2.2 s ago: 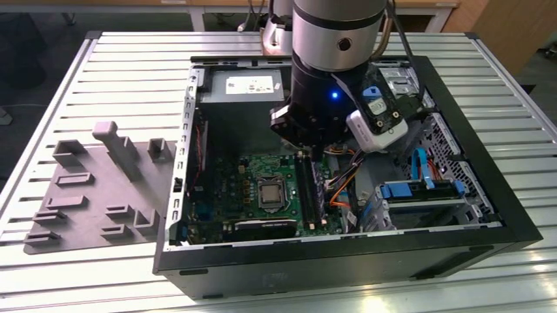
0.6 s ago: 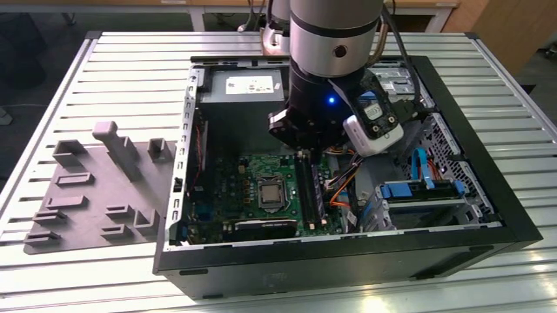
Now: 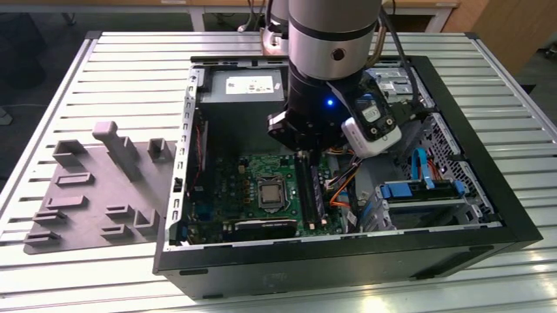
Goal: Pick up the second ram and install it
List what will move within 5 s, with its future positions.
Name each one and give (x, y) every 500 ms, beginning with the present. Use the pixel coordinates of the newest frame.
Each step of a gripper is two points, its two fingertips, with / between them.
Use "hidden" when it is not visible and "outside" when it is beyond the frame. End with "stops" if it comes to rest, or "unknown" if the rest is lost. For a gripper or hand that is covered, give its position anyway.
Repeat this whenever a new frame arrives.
gripper: (314, 164)/(313, 164) (314, 165)/(312, 165) (313, 166)/(312, 166) (312, 167)/(311, 167) (312, 167)/(311, 168) (312, 169)/(311, 169) (311, 170)/(310, 170) (311, 172)/(310, 172) stops

